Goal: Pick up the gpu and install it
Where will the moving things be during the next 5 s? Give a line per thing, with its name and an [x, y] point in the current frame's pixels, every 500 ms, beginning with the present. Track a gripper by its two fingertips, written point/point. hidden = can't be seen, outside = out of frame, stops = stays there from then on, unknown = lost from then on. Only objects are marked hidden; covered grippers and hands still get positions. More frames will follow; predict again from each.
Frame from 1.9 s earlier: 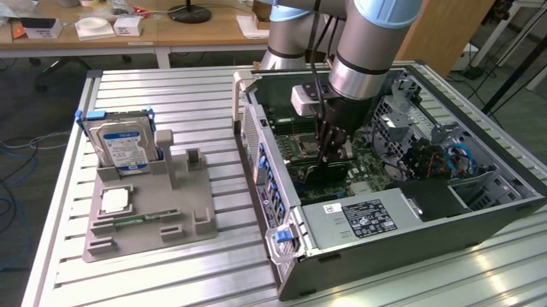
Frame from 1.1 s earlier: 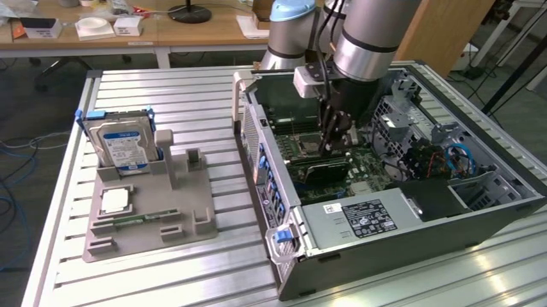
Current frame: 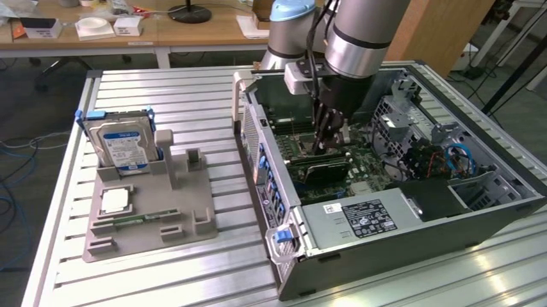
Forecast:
gripper: [317, 153]/[318, 153] [317, 153]/[318, 153] [317, 153]/[317, 153] [312, 154]/[312, 154] [310, 154]/[311, 154] [310, 154]/[310, 154] [305, 155]/[305, 156] [296, 157]/[296, 157] [289, 158]/[289, 159] [285, 159]/[285, 159] [282, 159]/[282, 160]

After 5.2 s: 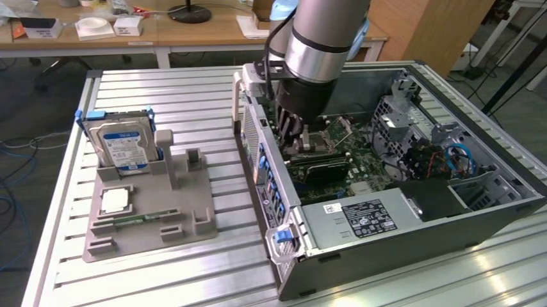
gripper: [281, 159]/[281, 160] [281, 159]/[281, 160] [281, 158]/[282, 159] [282, 157]/[282, 157] [279, 157]/[279, 158] [279, 159]/[279, 159] [279, 160]/[279, 160] [281, 160]/[281, 160] [286, 159]/[286, 160] [293, 162]/[293, 162] [302, 163]/[302, 164]

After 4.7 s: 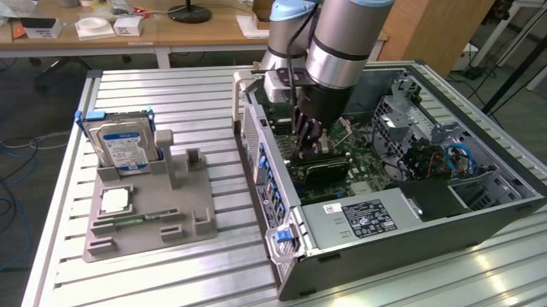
gripper: [297, 162]/[297, 163] [307, 163]/[307, 164] [317, 163]/[317, 163] [327, 162]/[328, 162] stops

